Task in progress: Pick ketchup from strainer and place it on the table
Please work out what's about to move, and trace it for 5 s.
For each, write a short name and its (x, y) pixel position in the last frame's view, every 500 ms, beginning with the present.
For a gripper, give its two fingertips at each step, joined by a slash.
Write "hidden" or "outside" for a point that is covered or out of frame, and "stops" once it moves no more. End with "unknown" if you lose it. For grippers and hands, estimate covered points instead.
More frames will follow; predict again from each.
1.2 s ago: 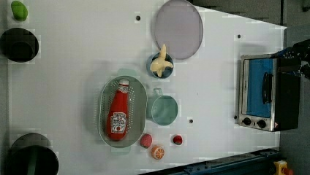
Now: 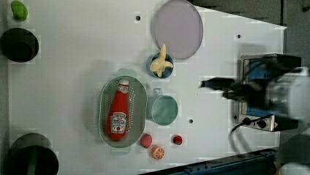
red ketchup bottle: (119, 111) (119, 111) (119, 111) (119, 111) (121, 111) (124, 110) (133, 103) (147, 91) (193, 66) (236, 58) (237, 71)
black robot gripper: (200, 85)/(223, 95) (141, 113)/(166, 118) (121, 121)/(142, 122) (112, 120)/(132, 120) (112, 120)/(129, 119) (116, 120)/(131, 119) (122, 112)/(138, 112) (134, 98)/(153, 101) (185, 66)/(199, 75) (232, 55)/(243, 66) (232, 68)/(244, 77)

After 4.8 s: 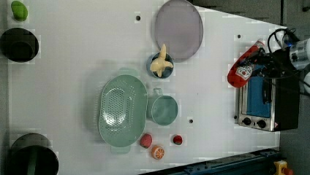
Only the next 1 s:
red ketchup bottle: (245, 66) (224, 78) (203, 91)
black robot gripper: (240, 63)/(251, 73) (221, 75)/(234, 84) (201, 87)/(216, 94)

